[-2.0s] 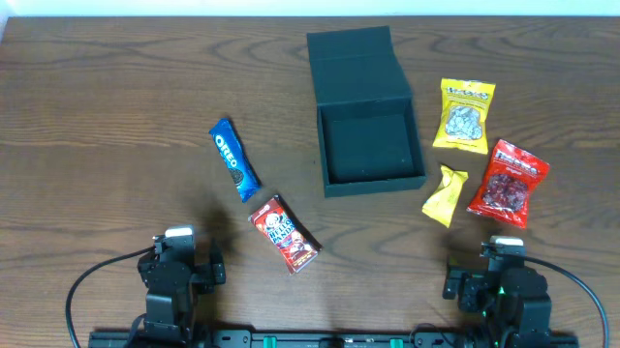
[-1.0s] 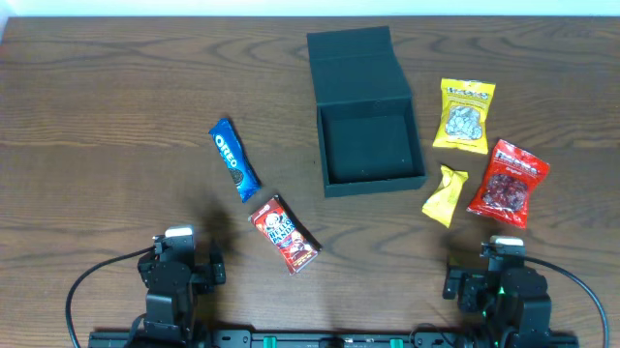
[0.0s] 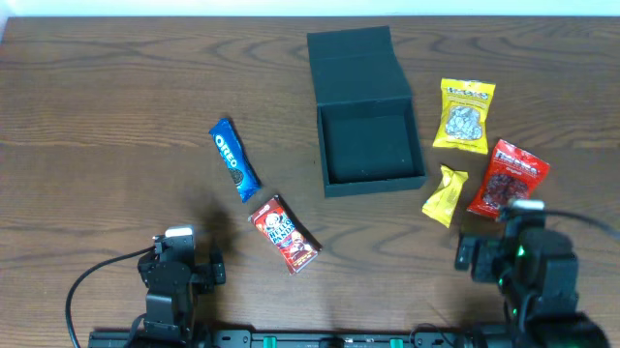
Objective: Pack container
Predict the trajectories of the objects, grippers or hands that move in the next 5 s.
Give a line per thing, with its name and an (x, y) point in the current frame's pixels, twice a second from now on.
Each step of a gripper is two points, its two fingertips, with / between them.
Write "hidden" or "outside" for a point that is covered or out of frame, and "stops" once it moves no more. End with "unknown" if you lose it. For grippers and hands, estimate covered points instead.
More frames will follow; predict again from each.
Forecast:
yellow candy bag with clear window: (464, 116) (464, 116) (464, 116) (464, 116) (464, 116) (462, 114) (463, 114) (463, 113) (463, 109) (466, 103) (406, 109)
robot's right gripper: (462, 230)/(518, 234) (487, 152)/(553, 158) (483, 139)/(542, 152) (471, 82)/(520, 93) (449, 111)/(492, 118) (445, 119)/(481, 124) (450, 119)/(474, 123) (453, 120)/(470, 122) (455, 119)/(463, 120) (462, 111)/(468, 112) (403, 118)/(409, 117)

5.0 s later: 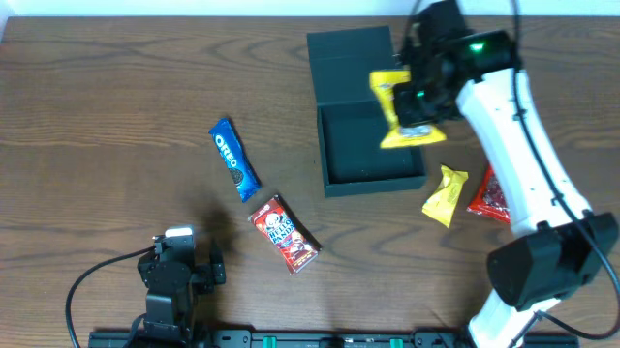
yellow candy bag with clear window: (406, 109) (390, 123) (396, 136) (397, 139) stops
robot's right gripper: (403, 118)/(409, 117) (382, 133)/(387, 132) (396, 143)/(403, 142) (376, 142)/(420, 138) (392, 120)/(443, 116) (462, 168)/(515, 191) (499, 186)/(540, 219) (487, 173)/(527, 198) (481, 180)/(520, 203) (485, 184)/(515, 201) (490, 188)/(509, 198)

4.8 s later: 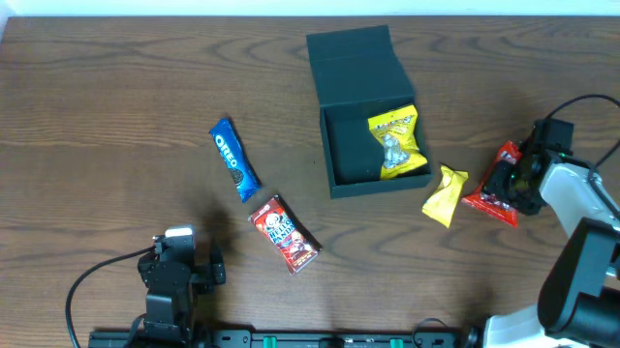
red candy bag: (505, 184) (506, 182) (507, 181) (504, 185) (476, 139) (387, 120) (362, 125) (353, 135) (355, 146) stops
robot's right gripper: (489, 187)/(511, 199) (494, 189)/(506, 196) (495, 189)/(505, 195) (493, 193)/(502, 197) (461, 150)/(471, 152) (382, 133)/(391, 132) (355, 142)/(364, 140) (351, 147)/(359, 146) (335, 150)/(375, 143) (359, 122)/(409, 110) (428, 168)/(490, 157)

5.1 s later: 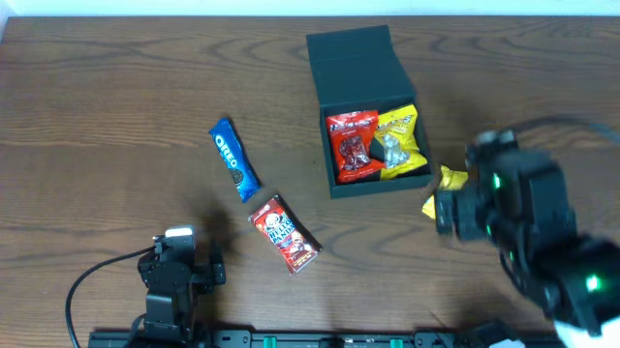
robot's left gripper: (164, 246)/(212, 242) (164, 246)/(212, 242) (164, 246)/(212, 242) (164, 246)/(212, 242) (164, 246)/(212, 242) (164, 246)/(212, 242) (163, 246)/(211, 242) (176, 229)/(226, 231) (228, 178)/(277, 190) (258, 229)/(298, 201) (267, 245)/(301, 213)
robot's right gripper: (438, 191)/(498, 182) (457, 234)/(512, 243) (447, 229)/(502, 231) (456, 232)/(511, 235) (458, 256)/(509, 264) stops

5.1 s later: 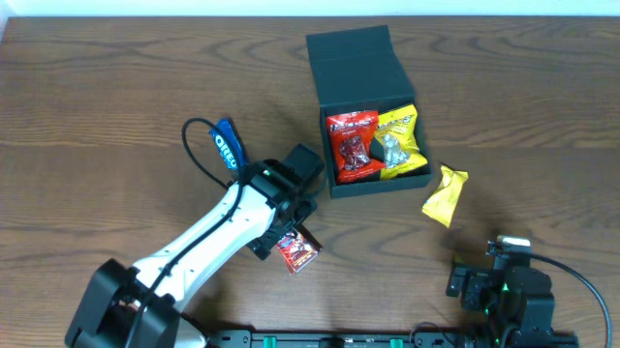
red Hello Panda box: (285, 234) (285, 234) (285, 234) (287, 234) (290, 233) (291, 232) (292, 230) (293, 229) (293, 217) (317, 159) (359, 138)
robot's left gripper: (264, 244)/(298, 213) (260, 240)/(295, 212) (262, 240)/(296, 213) (271, 241)/(302, 217) (278, 240)/(300, 222) (280, 238)/(298, 224) (282, 236)/(296, 226) (283, 233)/(295, 225) (281, 215)/(293, 209) (306, 146)/(319, 144) (354, 126)/(367, 126)

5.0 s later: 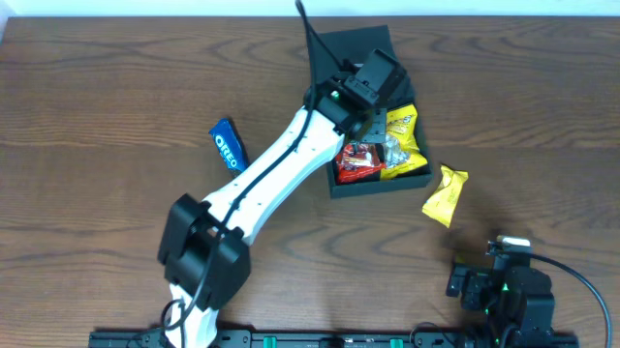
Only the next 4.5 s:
red Hello Panda box: (359, 138) (371, 139) (374, 148) stops
robot's left gripper: (354, 126)/(367, 126) (368, 125)/(380, 123) (367, 137)/(378, 135) (361, 144)/(382, 139) (352, 138)/(395, 128) (329, 127)/(373, 122) (315, 133)/(357, 130) (317, 128)/(359, 129) (382, 129)/(406, 130) (425, 155)/(426, 155)

